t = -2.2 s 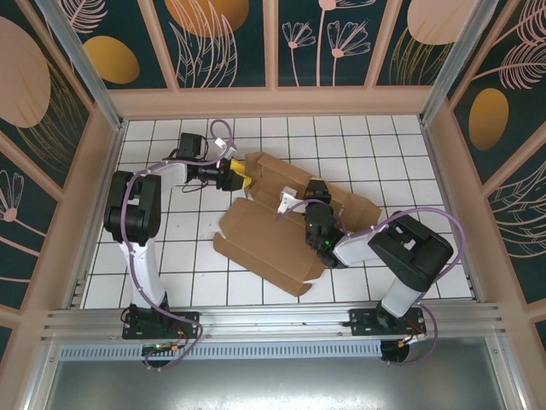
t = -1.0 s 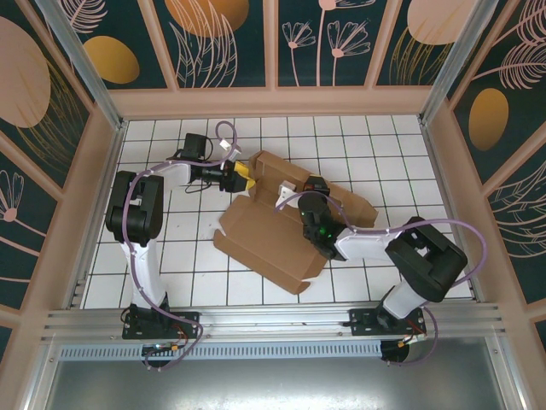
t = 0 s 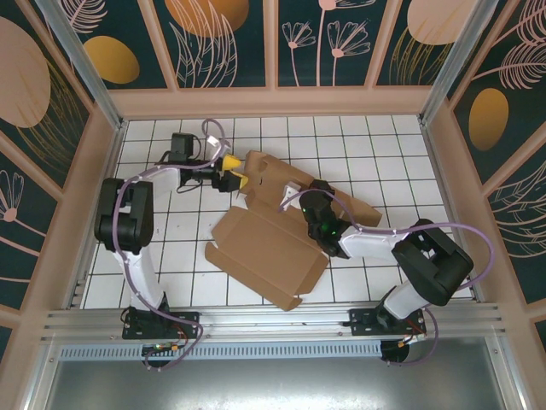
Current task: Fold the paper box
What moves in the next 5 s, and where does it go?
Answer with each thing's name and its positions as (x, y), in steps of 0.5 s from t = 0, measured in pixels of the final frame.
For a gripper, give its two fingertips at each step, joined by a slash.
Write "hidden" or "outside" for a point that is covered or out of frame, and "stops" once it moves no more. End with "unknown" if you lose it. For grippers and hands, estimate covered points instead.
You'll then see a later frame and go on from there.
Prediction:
brown cardboard box: (288, 230) (288, 229) (288, 229) (289, 230) (292, 232) (302, 229) (305, 225) (307, 223) (308, 221) stops
robot's left gripper: (240, 164)/(247, 179) (226, 150)/(233, 156) (246, 160)/(251, 167) (250, 170)/(253, 177) (252, 175)/(253, 184) (249, 174)/(252, 185) (245, 172)/(249, 184) (231, 162)/(237, 173) (217, 157)/(223, 170) (237, 151)/(242, 164) (249, 162)/(250, 176)
robot's right gripper: (319, 181)/(319, 181) (319, 180)/(319, 179) (320, 179)/(320, 179) (315, 178)/(315, 178) (323, 181)/(323, 180) (325, 180)/(325, 180) (320, 174)/(320, 174) (321, 172)/(321, 172) stops

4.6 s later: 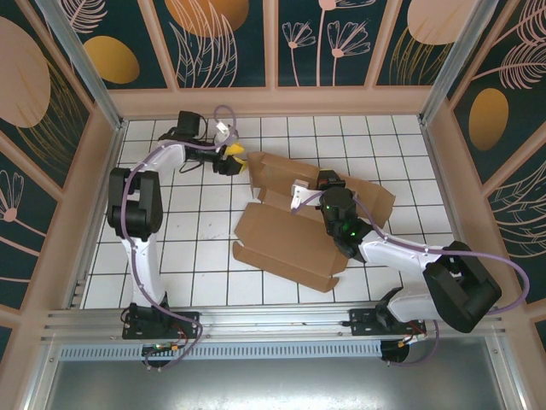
brown cardboard box: (310, 221) (311, 220) (307, 222) (306, 222) (304, 218) (301, 211) (299, 214) stops
robot's left gripper: (243, 152)/(246, 165) (249, 163)/(250, 176) (253, 168)/(253, 178) (258, 175)/(258, 184) (256, 175)/(258, 182) (257, 171)/(260, 177) (256, 167)/(260, 173) (257, 168)/(261, 174) (260, 170)/(265, 175) (264, 165)/(268, 170) (266, 163)/(268, 165)

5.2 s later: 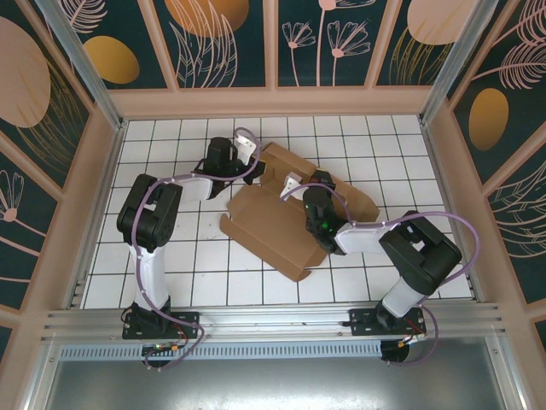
brown cardboard box: (295, 212) (291, 217) (291, 217) (292, 220) (293, 222) (293, 225) (292, 225) (288, 226) stops
robot's left gripper: (266, 163)/(267, 164) (271, 167)/(271, 167) (270, 166)/(270, 166) (271, 170)/(271, 170) (273, 174)/(273, 174) (271, 174)/(275, 177) (273, 176)/(274, 176) (275, 177)/(275, 177) (274, 176)/(277, 177) (275, 169)/(283, 174) (284, 175)/(284, 175)
robot's right gripper: (320, 171)/(320, 171) (290, 183)/(302, 166) (283, 152)/(302, 144) (292, 137)/(306, 139) (281, 153)/(295, 155) (279, 155)/(291, 156) (280, 154)/(294, 154) (278, 157)/(293, 157) (276, 161)/(288, 161) (275, 164)/(286, 164) (279, 165)/(288, 166)

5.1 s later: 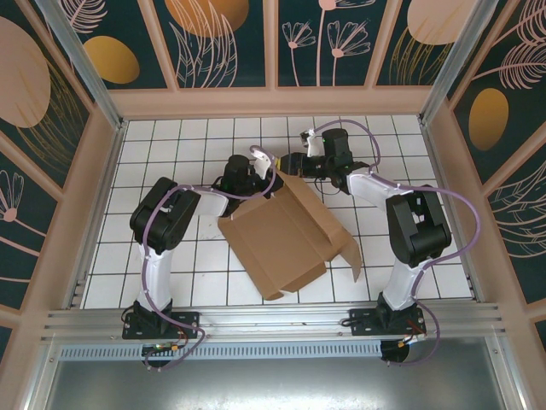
brown cardboard box: (288, 231) (288, 231) (290, 230) (294, 232) (298, 225) (300, 200) (301, 166) (300, 169) (299, 165) (300, 169) (299, 172)
robot's left gripper: (283, 174)/(285, 176) (280, 175)/(286, 179) (282, 174)/(288, 179) (286, 179)/(286, 179) (279, 178)/(279, 178) (263, 164)/(263, 164) (260, 148)/(261, 148) (265, 145)/(265, 145) (263, 145)/(263, 145) (263, 148)/(263, 148) (261, 149)/(261, 149)
robot's right gripper: (279, 165)/(288, 166) (280, 166)/(289, 167) (282, 165)/(291, 166) (282, 165)/(293, 167) (308, 159)/(323, 163) (355, 143)/(373, 150) (367, 166)/(379, 176) (347, 154)/(353, 161) (343, 152)/(350, 156) (337, 148)/(340, 150) (338, 149)/(346, 155)

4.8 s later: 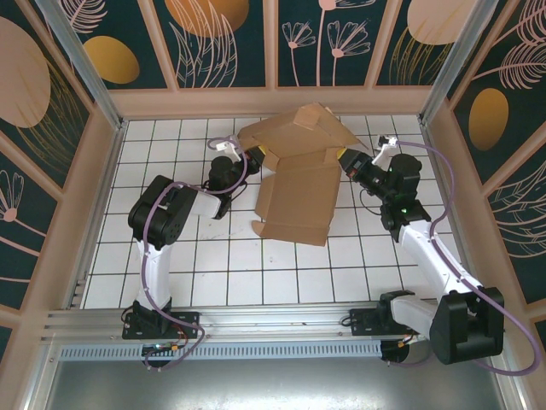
brown cardboard box: (300, 172) (297, 172) (293, 172) (291, 172) (290, 174) (289, 175) (288, 176) (293, 169) (298, 162) (299, 158) (300, 151)
robot's left gripper: (262, 148)/(262, 148) (254, 149)/(254, 149) (245, 150)/(245, 149) (244, 150)/(245, 150) (244, 152)/(244, 152) (243, 152)/(244, 152) (243, 152)/(244, 152) (248, 147)/(248, 147) (253, 148)/(253, 148) (255, 145)/(255, 145) (256, 142)/(257, 142)
robot's right gripper: (339, 152)/(340, 153) (353, 141)/(367, 148) (316, 108)/(334, 113) (315, 117)/(323, 121) (314, 121)/(318, 124) (311, 123)/(317, 127) (308, 124)/(319, 130) (326, 143)/(345, 149) (341, 169)/(345, 171) (336, 166)/(336, 166) (334, 161)/(340, 166)

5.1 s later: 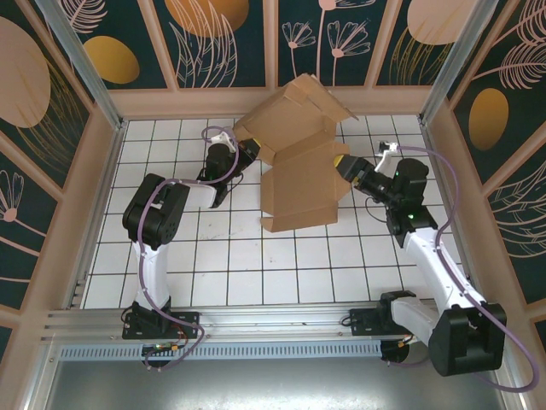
brown cardboard box: (300, 151) (301, 159) (302, 167) (300, 171) (296, 177) (292, 183) (281, 196) (273, 201) (270, 201) stops
robot's left gripper: (257, 142)/(257, 142) (263, 141)/(263, 141) (264, 141)/(264, 141) (267, 145)/(267, 145) (268, 143)/(269, 142) (265, 146)/(265, 146) (241, 158)/(242, 158) (229, 165)/(229, 165) stops
robot's right gripper: (336, 159)/(344, 165) (357, 139)/(372, 141) (355, 134)/(370, 128) (362, 121)/(376, 120) (339, 137)/(349, 134) (322, 150)/(334, 146) (317, 168)/(326, 165) (310, 184)/(322, 180) (311, 184)/(321, 180) (336, 176)/(350, 171) (321, 179)/(331, 174)

